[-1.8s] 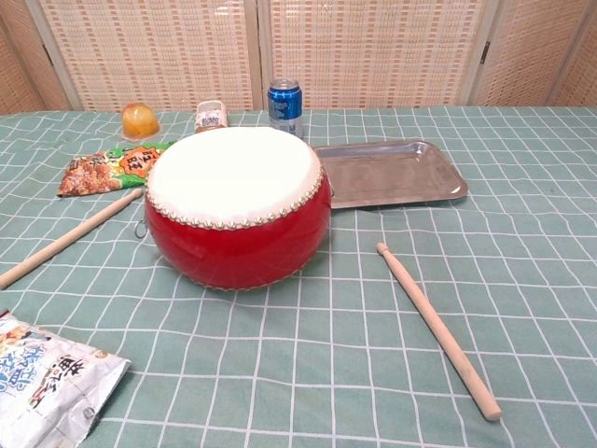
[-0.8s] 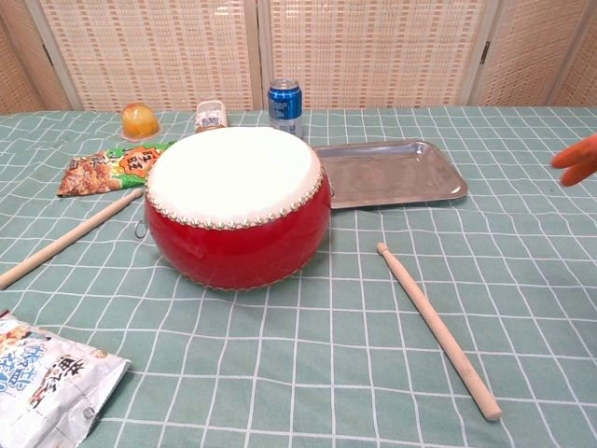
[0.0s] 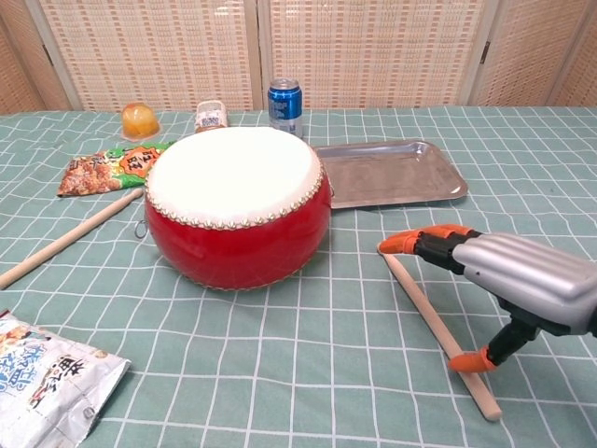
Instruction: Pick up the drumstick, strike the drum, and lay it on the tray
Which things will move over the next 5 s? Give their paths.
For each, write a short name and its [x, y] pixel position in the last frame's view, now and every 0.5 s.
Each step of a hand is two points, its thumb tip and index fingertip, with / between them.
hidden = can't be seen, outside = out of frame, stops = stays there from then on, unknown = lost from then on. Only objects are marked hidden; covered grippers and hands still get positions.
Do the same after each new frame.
wooden drumstick: [437, 329] [454, 313] [466, 304] [467, 306] [467, 306] [467, 306] [468, 302] [464, 259] [489, 168] [484, 171] [486, 175]
five-fingered robot hand: [449, 364]/[379, 248] [481, 339]/[420, 230] [507, 307]/[454, 209] [486, 301]/[450, 233] [439, 324]/[421, 294] [436, 324]/[415, 298] [435, 319]/[421, 301] [440, 267]/[436, 249] [486, 147]/[480, 132] [485, 142]/[475, 130] [488, 147]/[472, 135]

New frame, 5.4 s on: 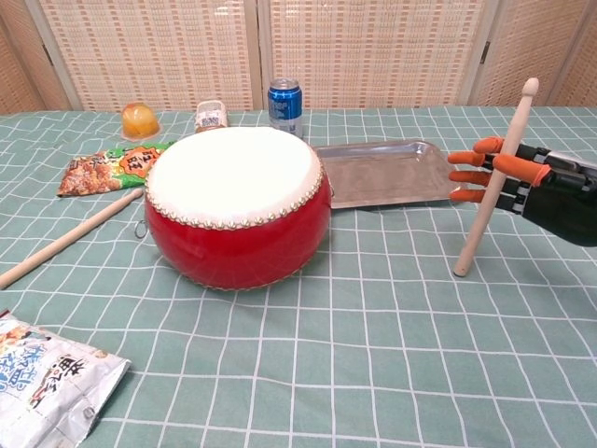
wooden drumstick: [496, 178] [501, 179] [519, 188] [498, 204] [483, 198] [478, 152] [432, 104] [352, 98] [341, 117] [336, 104] [333, 91]
five-fingered robot hand: [493, 161]/[474, 148] [486, 191]/[470, 185] [466, 218]/[453, 214] [444, 234]/[472, 232] [437, 221]/[490, 219] [433, 180]/[489, 178] [406, 147]/[455, 132] [358, 128]/[382, 109] [348, 140]/[369, 124] [341, 134]/[364, 117] [337, 122]/[362, 106]

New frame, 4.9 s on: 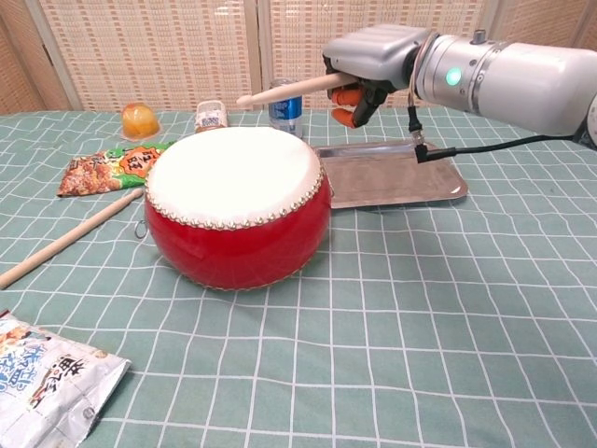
wooden drumstick: [328, 81] [343, 116] [333, 90] [332, 88] [342, 117] [339, 96] [361, 79] [415, 108] [387, 167] [390, 179] [391, 178]
five-fingered robot hand: [332, 113]/[358, 97] [349, 142]/[372, 127] [337, 119]/[363, 104] [335, 118]/[362, 103] [346, 141]/[370, 128] [340, 124]/[365, 110] [358, 109]/[385, 97] [411, 138]/[433, 126] [395, 173]/[397, 159] [389, 175]/[375, 132] [421, 151]/[401, 99]

